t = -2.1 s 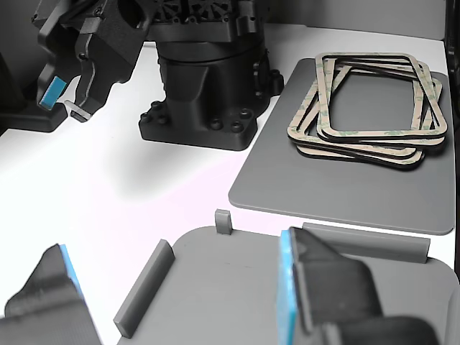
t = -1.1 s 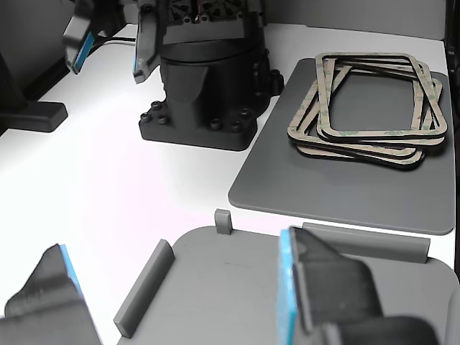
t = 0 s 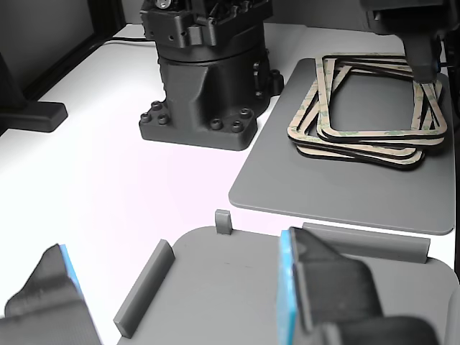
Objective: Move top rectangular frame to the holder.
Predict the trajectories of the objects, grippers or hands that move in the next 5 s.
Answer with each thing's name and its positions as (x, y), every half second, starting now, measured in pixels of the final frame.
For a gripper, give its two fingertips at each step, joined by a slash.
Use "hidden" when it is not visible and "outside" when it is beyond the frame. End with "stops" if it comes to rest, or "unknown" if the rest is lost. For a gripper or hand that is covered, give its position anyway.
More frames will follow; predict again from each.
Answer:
rectangular frame with adhesive backing: (374, 93) (374, 93) (374, 93) (374, 93) (374, 93) (374, 93) (374, 93) (387, 86) (410, 76) (406, 106) (384, 163)
left gripper: (425, 83)/(430, 71) (421, 112)/(426, 96) (417, 127)/(421, 111) (411, 132)/(415, 117) (406, 137)/(409, 124) (404, 139)/(406, 129) (404, 140)/(406, 132) (407, 134)/(409, 127) (413, 122)/(416, 116) (364, 149)/(373, 143) (277, 200)/(298, 195)

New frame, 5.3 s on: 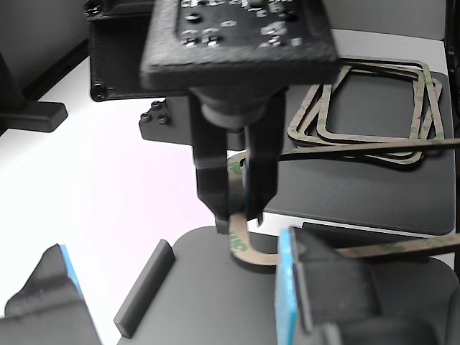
rectangular frame with adhesive backing: (371, 197) (336, 251) (313, 286) (307, 293) (301, 299) (298, 302) (297, 303) (298, 304) (299, 305) (300, 307) (301, 312)
left gripper: (226, 231)/(253, 226) (168, 268)/(191, 269) (133, 291)/(152, 295) (132, 292)/(151, 296) (130, 293)/(149, 297) (129, 293)/(148, 297) (129, 294)/(148, 298) (130, 296)/(149, 300) (132, 297)/(150, 302) (128, 296)/(153, 303) (118, 291)/(158, 303)

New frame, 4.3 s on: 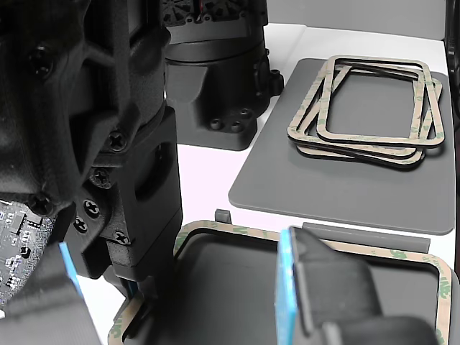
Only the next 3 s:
left gripper: (132, 298)/(151, 303) (122, 293)/(156, 303) (89, 269)/(135, 286) (24, 217)/(74, 245) (31, 176)/(77, 197) (38, 135)/(79, 149) (42, 110)/(80, 120)

